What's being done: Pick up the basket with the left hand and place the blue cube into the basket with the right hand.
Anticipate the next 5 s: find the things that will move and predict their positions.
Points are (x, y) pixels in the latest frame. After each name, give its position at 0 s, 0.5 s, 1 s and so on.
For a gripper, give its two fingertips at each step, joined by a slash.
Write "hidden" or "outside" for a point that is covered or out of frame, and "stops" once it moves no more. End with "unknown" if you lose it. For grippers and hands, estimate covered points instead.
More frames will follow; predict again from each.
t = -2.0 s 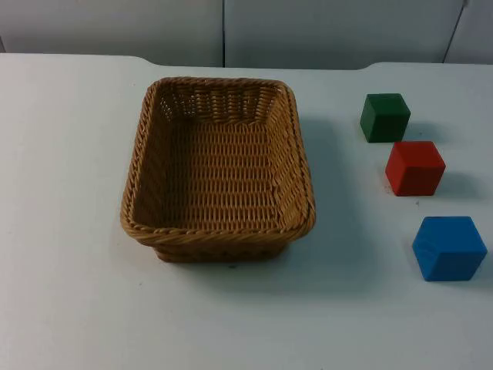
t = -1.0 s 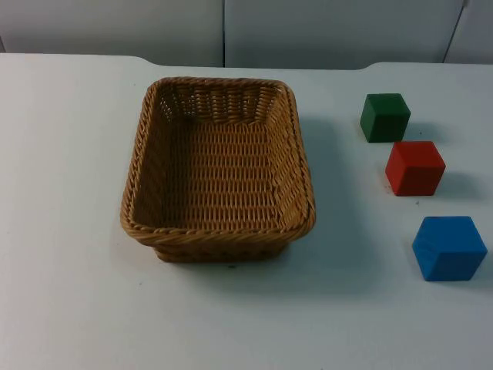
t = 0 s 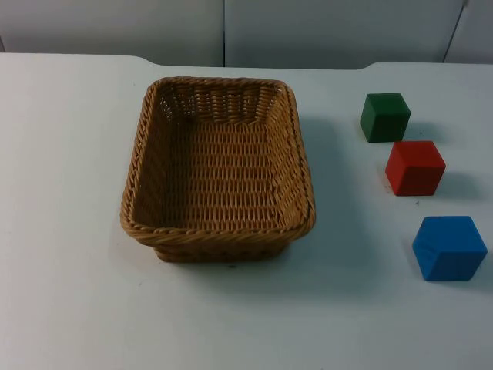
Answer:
brown wicker basket: (219, 170) (219, 170) (219, 170) (219, 170) (219, 170) (219, 170) (219, 170) (228, 170) (224, 179) (176, 172) (138, 157)
left gripper: outside (0, 49)/(65, 33) (35, 76)/(112, 63) (103, 111)/(177, 101) (121, 155)/(190, 144) (135, 178)/(206, 172) (139, 174)/(200, 170) (155, 171)/(181, 170) (157, 170)/(177, 172) (107, 165)/(128, 166) (62, 152)/(85, 151)

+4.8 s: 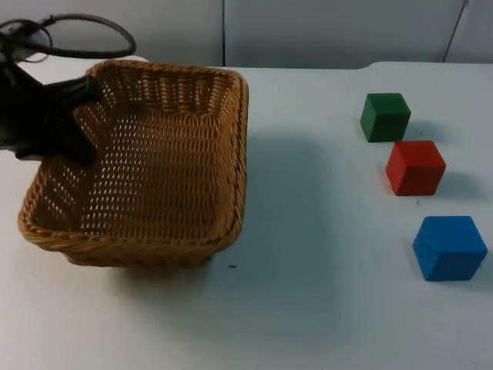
brown wicker basket: (142, 166) (132, 143) (114, 126) (103, 170) (104, 159) (104, 156) (104, 156) (104, 158) stops
blue cube: (449, 248) (449, 248) (449, 248) (449, 248) (449, 248) (449, 248) (449, 248) (449, 248) (449, 248) (448, 207) (445, 138)
left gripper: (69, 162)/(92, 161) (51, 138)/(75, 136) (22, 111)/(48, 108) (0, 152)/(23, 147) stops
right gripper: outside outside outside outside outside outside (421, 207)/(491, 222) (404, 228)/(491, 241) (391, 240)/(489, 252) (394, 201)/(487, 208) (401, 137)/(486, 137)

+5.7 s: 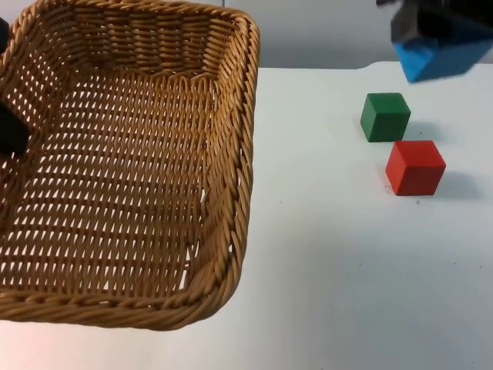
brown wicker basket: (104, 162) (105, 163) (106, 177) (110, 181) (109, 182) (108, 180) (105, 173) (92, 176) (89, 216) (93, 220) (90, 218)
blue cube: (442, 42) hidden (182, 72) (159, 160) (149, 167) (145, 165) (141, 159) (129, 169) (126, 209) (129, 210) (125, 207)
left gripper: (0, 153)/(25, 148) (0, 156)/(25, 151) (5, 171)/(32, 166) (11, 174)/(37, 170) (11, 173)/(37, 169) (10, 172)/(36, 167) (7, 164)/(32, 160) (4, 170)/(27, 166) (14, 213)/(35, 210) (21, 218)/(41, 215) (11, 217)/(41, 210)
right gripper: (412, 47)/(484, 37) outside (160, 83)/(202, 57) (143, 186)/(179, 146) (118, 173)/(191, 124) (117, 82)/(196, 42) outside outside outside outside outside

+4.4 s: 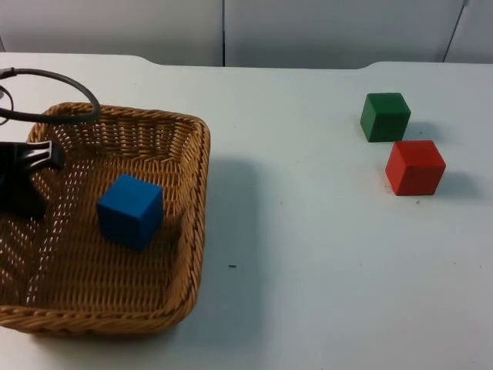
left gripper: (22, 219)/(42, 216) (14, 217)/(39, 212) (0, 207)/(47, 194) (0, 154)/(61, 140) outside outside outside outside outside outside outside

